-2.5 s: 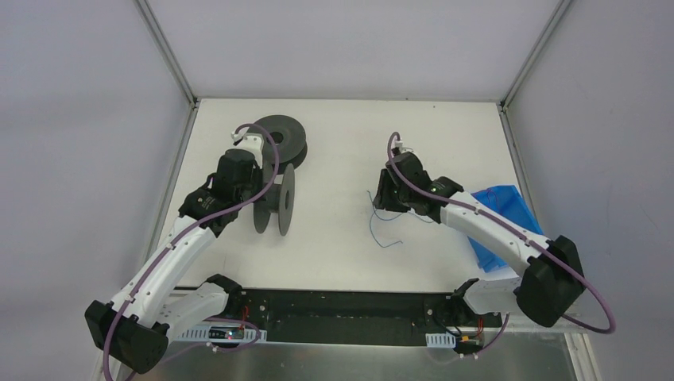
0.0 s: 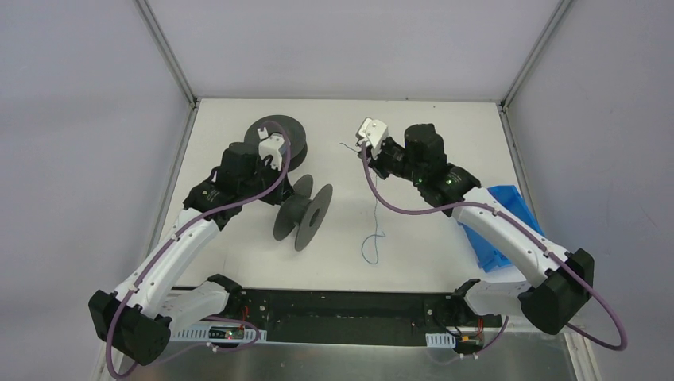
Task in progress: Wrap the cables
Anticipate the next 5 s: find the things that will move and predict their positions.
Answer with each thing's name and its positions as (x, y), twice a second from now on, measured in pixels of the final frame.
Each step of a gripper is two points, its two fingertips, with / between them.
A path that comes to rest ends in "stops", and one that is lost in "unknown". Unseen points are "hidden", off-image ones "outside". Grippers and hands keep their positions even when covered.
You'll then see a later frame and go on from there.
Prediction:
dark grey empty spool: (302, 213) (305, 213) (306, 212) (307, 212) (308, 212) (308, 213) (306, 213) (304, 213) (302, 215) (295, 205) (286, 192)
thin blue cable: (374, 218) (370, 213) (362, 207) (362, 207) (363, 206) (363, 205) (363, 204) (362, 203) (359, 201) (345, 200) (330, 195)
robot's left gripper: (294, 190)/(295, 190) (292, 186)/(299, 189) (276, 177)/(284, 178) (273, 190)/(281, 190) (284, 193)/(293, 194) (287, 195)/(295, 197) (289, 192)/(296, 193) (292, 193)/(293, 193) (289, 193)/(290, 193) (275, 175)/(276, 176) (267, 169)/(268, 169)
robot's right gripper: (359, 154)/(359, 154) (348, 159)/(348, 159) (325, 165)/(325, 165) (313, 185)/(313, 185) (309, 191)/(309, 191) (306, 189)/(306, 189) (305, 188)/(305, 188) (303, 185)/(303, 185) (312, 182)/(310, 174) (335, 193)/(341, 180) (333, 195)/(340, 182)

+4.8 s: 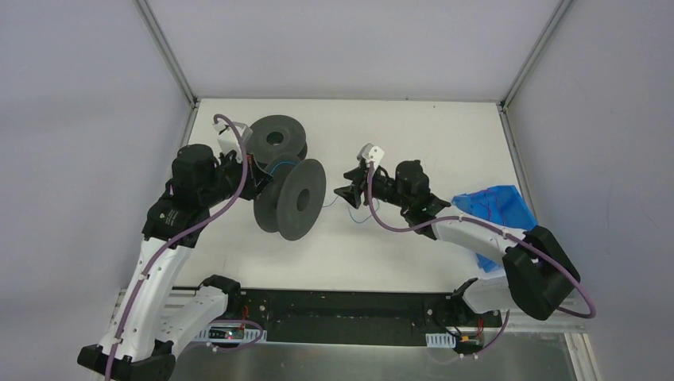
dark grey empty spool: (290, 197) (284, 186) (284, 178) (281, 172) (279, 165) (277, 159) (275, 158) (268, 156) (271, 174) (280, 199) (284, 212)
thin blue cable: (335, 199) (327, 191) (325, 192) (322, 200) (318, 196) (314, 193) (306, 203) (295, 221) (301, 229) (315, 218) (324, 210)
robot's left gripper: (272, 174)/(273, 175) (264, 163)/(264, 163) (264, 160)/(265, 160) (256, 154)/(256, 154) (251, 150)/(252, 149) (251, 145)/(251, 144) (253, 145)/(254, 145) (241, 144)/(242, 144) (251, 161)/(252, 161) (274, 185)/(274, 185) (275, 195)/(276, 195)
robot's right gripper: (334, 189)/(343, 176) (322, 206)/(329, 189) (308, 197)/(314, 178) (307, 201)/(307, 201) (312, 219)/(317, 203) (302, 210)/(308, 189) (303, 203)/(308, 187) (305, 218)/(305, 218) (291, 227)/(291, 227) (295, 191)/(295, 191) (310, 176)/(310, 176)

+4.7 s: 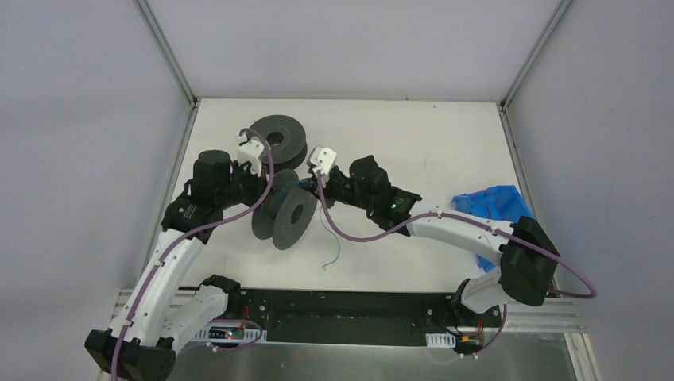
dark grey empty spool: (283, 209) (284, 213) (284, 218) (283, 220) (283, 221) (288, 217) (294, 212) (303, 209) (311, 207) stops
thin blue cable: (321, 214) (325, 208) (329, 203) (325, 205) (314, 209) (310, 207) (312, 208) (318, 210) (323, 211) (321, 207) (321, 198)
robot's left gripper: (274, 187)/(275, 187) (277, 195)/(277, 195) (279, 194)/(284, 197) (275, 195)/(286, 201) (278, 194)/(289, 199) (280, 189)/(291, 194) (275, 185)/(287, 189) (286, 187)/(290, 188) (295, 191)/(296, 192) stops
robot's right gripper: (301, 184)/(301, 184) (314, 177)/(314, 177) (323, 173)/(323, 173) (321, 182)/(321, 182) (302, 180)/(302, 180) (297, 176)/(297, 176) (298, 176)/(298, 176) (305, 177)/(305, 177) (308, 177)/(308, 177) (306, 172)/(306, 172) (314, 160)/(314, 160)

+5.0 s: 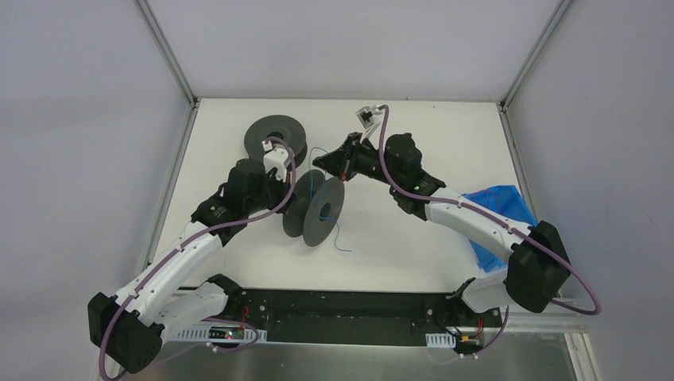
dark grey empty spool: (314, 207) (313, 210) (313, 214) (283, 204) (268, 200) (270, 200) (277, 201) (287, 202) (296, 205) (298, 205) (301, 200)
thin blue cable: (321, 198) (324, 195) (330, 197) (360, 208) (375, 224) (377, 224) (374, 221) (368, 219) (351, 225) (342, 220) (339, 208)
robot's left gripper: (296, 194)/(297, 194) (292, 193)/(297, 195) (295, 194)/(301, 197) (270, 189)/(271, 189) (255, 186)/(256, 186) (253, 186)/(253, 186) (258, 187)/(259, 187) (264, 185)/(265, 185) (282, 189)/(285, 189) (277, 182)/(285, 185) (275, 188)/(285, 191)
robot's right gripper: (314, 161)/(314, 161) (316, 157)/(316, 157) (317, 156)/(317, 156) (379, 177)/(379, 177) (400, 215)/(409, 219) (365, 237)/(375, 231) (342, 255)/(345, 238) (343, 248)/(343, 248) (324, 225)/(324, 225) (310, 205)/(310, 205) (306, 179)/(306, 179)

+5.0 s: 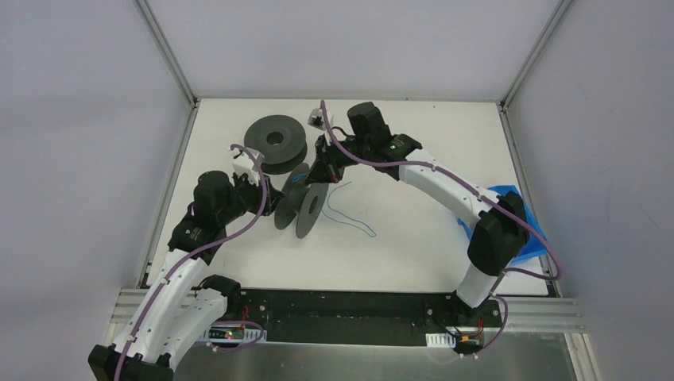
robot's left gripper: (274, 188)/(283, 192) (284, 188)/(288, 190) (287, 184)/(294, 188) (291, 170)/(299, 174) (296, 172)/(304, 175) (298, 175)/(301, 176) (297, 173)/(303, 175) (299, 170)/(301, 171) (298, 174)/(301, 175) (300, 178)/(301, 178) (289, 182)/(289, 182)
robot's right gripper: (305, 182)/(305, 182) (311, 173)/(311, 173) (309, 175)/(309, 175) (306, 173)/(306, 173) (306, 174)/(306, 174) (306, 174)/(306, 174) (306, 174)/(306, 174) (306, 174)/(306, 174) (306, 174)/(306, 174) (307, 174)/(308, 174) (329, 175)/(340, 168)

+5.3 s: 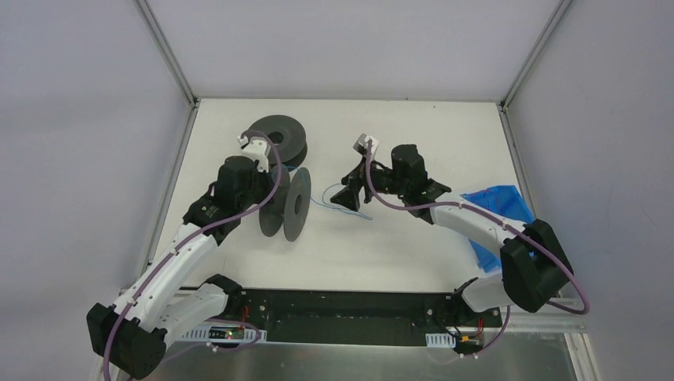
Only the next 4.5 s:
dark grey empty spool: (284, 202) (279, 197) (274, 194) (272, 178) (275, 168) (283, 180) (282, 183) (283, 186) (287, 194) (286, 196)
thin blue cable: (327, 200) (315, 188) (313, 181) (308, 185) (300, 203) (296, 213) (310, 219) (318, 205) (319, 189) (323, 182)
robot's left gripper: (275, 184)/(275, 184) (267, 181)/(268, 181) (254, 175)/(255, 175) (246, 156)/(247, 156) (245, 149)/(246, 148) (262, 163)/(263, 162) (267, 165)/(267, 165) (269, 165)/(270, 166) (279, 172)/(280, 172) (276, 181)/(277, 181)
robot's right gripper: (331, 198)/(341, 181) (320, 219)/(326, 203) (334, 186)/(334, 186) (320, 208)/(320, 208) (301, 238)/(301, 238) (288, 199)/(288, 199) (304, 195)/(304, 195) (316, 181)/(316, 181) (317, 152)/(317, 152) (322, 177)/(322, 177)

